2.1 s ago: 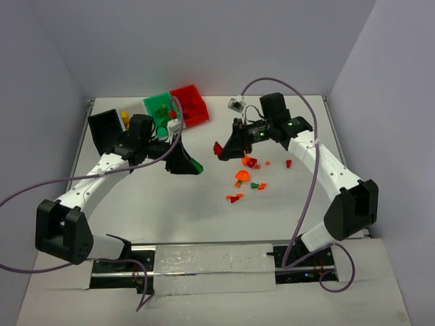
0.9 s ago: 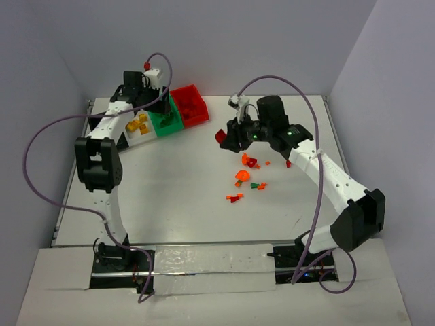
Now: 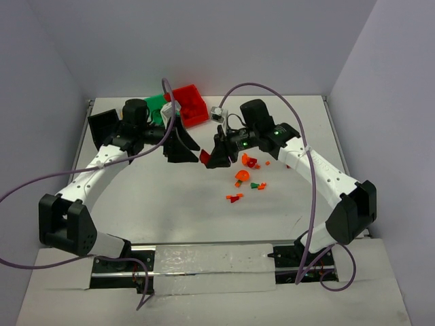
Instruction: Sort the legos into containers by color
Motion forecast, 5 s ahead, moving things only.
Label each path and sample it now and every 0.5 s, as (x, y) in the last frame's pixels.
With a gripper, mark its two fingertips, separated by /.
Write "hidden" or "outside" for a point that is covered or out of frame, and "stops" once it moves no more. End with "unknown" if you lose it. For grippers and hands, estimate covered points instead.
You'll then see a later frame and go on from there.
large red lego brick: (205, 157) (206, 157) (206, 157) hidden hidden (190, 106) stops
small red lego cone: (289, 164) (289, 164) (289, 164) (289, 164) (289, 164) (289, 164) (289, 164) (289, 164) (289, 164) (280, 162) (252, 156)
robot's left gripper: (200, 149)/(199, 159) (205, 154)/(205, 158) (202, 136)/(204, 141) (183, 97)/(189, 99) (179, 91)/(191, 96) (177, 94)/(191, 98) (169, 107)/(182, 111) (158, 120)/(172, 124) (161, 123)/(174, 126) (165, 125)/(176, 128) (188, 141)/(195, 141)
robot's right gripper: (206, 166)/(208, 160) (205, 168)/(207, 162) (215, 160)/(222, 148) (246, 147)/(263, 137) (254, 151)/(273, 142) (265, 153)/(283, 144) (279, 159)/(294, 157) (279, 160)/(291, 159) (283, 160)/(294, 160) (286, 164)/(290, 164) (256, 156)/(259, 155)

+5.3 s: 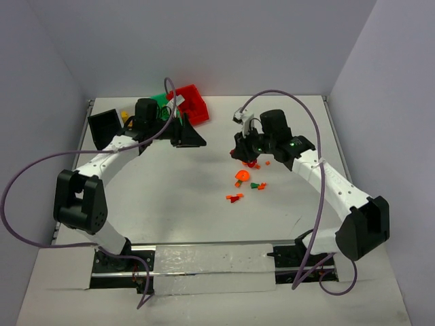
small red lego cone: (233, 152) (229, 153) (224, 154) (223, 155) hidden hidden (204, 130) hidden (193, 113) stops
robot's left gripper: (200, 145)/(206, 143) (213, 153)/(218, 150) (217, 156)/(222, 153) (219, 155)/(222, 152) (222, 159)/(224, 157) (224, 161)/(225, 160) (206, 140)/(208, 140) (189, 99)/(192, 100) (179, 101)/(192, 104) (195, 133)/(201, 139) (223, 189)/(225, 194)
robot's right gripper: (233, 155)/(235, 152) (224, 157)/(226, 154) (221, 157)/(223, 154) (220, 159)/(222, 156) (223, 163)/(225, 159) (224, 165)/(226, 162) (217, 165)/(230, 149) (239, 151)/(256, 140) (245, 160)/(263, 149) (261, 162)/(280, 155) (264, 171)/(278, 165)

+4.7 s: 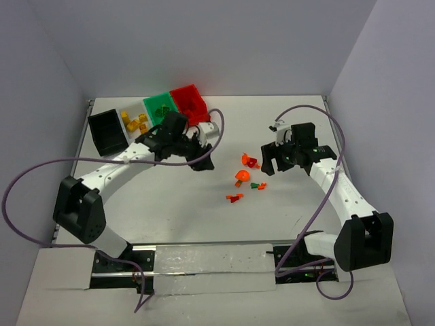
small red lego cone: (235, 199) (235, 199) (235, 199) (232, 201) (231, 200) (225, 187) (214, 153) (210, 141) stops
small orange lego piece: (229, 197) (229, 197) (229, 197) (227, 198) (225, 199) (219, 187) (209, 156) (207, 146) stops
robot's left gripper: (211, 161)/(214, 168) (230, 192)/(232, 197) (238, 193)/(241, 199) (239, 194)/(242, 200) (238, 195)/(240, 200) (234, 190)/(235, 191) (211, 131)/(212, 131) (212, 131)/(213, 132) (215, 133)/(216, 134) (202, 135)/(203, 135) (131, 124)/(132, 124)
robot's right gripper: (262, 169)/(279, 162) (265, 174)/(279, 168) (273, 171)/(288, 167) (275, 172)/(290, 168) (275, 172)/(290, 168) (272, 166)/(287, 164) (239, 151)/(250, 150) (213, 150)/(222, 149) (209, 146)/(213, 146) (210, 145)/(212, 145) (206, 145)/(208, 144)

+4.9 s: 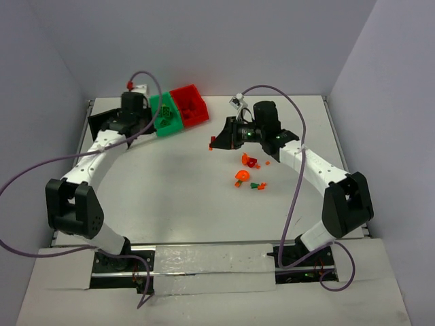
small red lego cone: (213, 141) (201, 143) (197, 139) (192, 137) (187, 137) (186, 137) hidden hidden hidden (206, 151) (206, 151)
small orange lego piece: hidden (104, 126) (111, 133) hidden hidden hidden hidden hidden hidden (113, 137) (113, 137)
small orange lego piece: (211, 147) (199, 150) (196, 147) (190, 144) (185, 143) (177, 141) (152, 138) (125, 135) (111, 130) (104, 127) (107, 133)
robot's left gripper: (151, 127)/(153, 126) (105, 121)/(106, 121) (102, 127)/(115, 125) (163, 142)/(168, 142) (183, 147)/(185, 148) (189, 147)/(189, 147) (151, 144)/(151, 144) (130, 140)/(130, 140) (119, 135)/(119, 135) (107, 124)/(107, 124) (102, 128)/(112, 126)
robot's right gripper: (210, 145)/(212, 144) (197, 147)/(199, 146) (195, 144)/(197, 144) (189, 141)/(191, 140) (183, 141)/(185, 141) (183, 141)/(184, 141) (182, 114)/(184, 114) (192, 112)/(195, 111) (183, 102)/(198, 99) (180, 107)/(196, 103) (187, 103)/(205, 96)

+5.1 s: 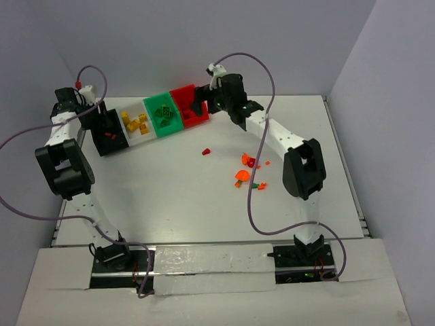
small red lego cone: (206, 151) (206, 151) (206, 151) (205, 151) (206, 149) hidden hidden (186, 113) stops
round orange lego dish: (245, 159) (245, 159) (245, 159) (245, 159) (245, 159) (245, 159) (245, 159) (245, 159) (245, 159) (240, 163) (233, 164)
round red lego piece: (252, 162) (252, 162) (252, 162) (252, 162) (252, 162) (252, 162) (252, 162) (252, 162) (252, 162) (248, 164) (240, 165)
robot's left gripper: (101, 126)/(113, 124) (165, 115)/(174, 121) (201, 147)/(208, 154) (203, 150)/(206, 153) (203, 141)/(204, 142) (181, 99)/(183, 100) (180, 101)/(191, 105) (175, 94)/(189, 99) (171, 107)/(184, 113) (172, 109)/(184, 114) (183, 131)/(193, 134)
robot's right gripper: (191, 107)/(209, 100) (245, 127)/(264, 125) (265, 136)/(285, 135) (266, 141)/(286, 140) (268, 147)/(287, 144) (268, 151)/(286, 149) (266, 153)/(282, 151) (253, 158)/(264, 154) (250, 162)/(259, 160) (251, 163)/(253, 162) (250, 159)/(252, 158)

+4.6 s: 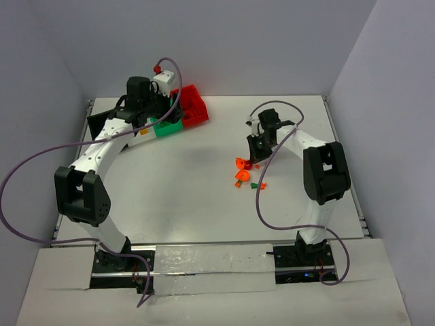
round orange lego dish: (240, 163) (232, 164) (223, 164) (217, 172) (215, 175) (215, 176) (216, 175) (217, 174) (213, 174) stops
round red lego piece: (247, 164) (239, 165) (231, 165) (225, 172) (223, 175) stops
robot's left gripper: (172, 109)/(184, 114) (184, 133)/(193, 136) (206, 151)/(210, 161) (214, 160)/(216, 171) (214, 164)/(215, 173) (215, 173)/(215, 174) (215, 174)/(215, 174) (217, 171)/(217, 171) (213, 171)/(213, 171) stops
robot's right gripper: (251, 163)/(253, 163) (250, 157)/(251, 157) (236, 160)/(237, 160) (227, 171)/(228, 171) (224, 173)/(226, 172) (224, 173)/(225, 172) (226, 171)/(227, 170) (227, 167)/(228, 167) (223, 168)/(224, 168) stops

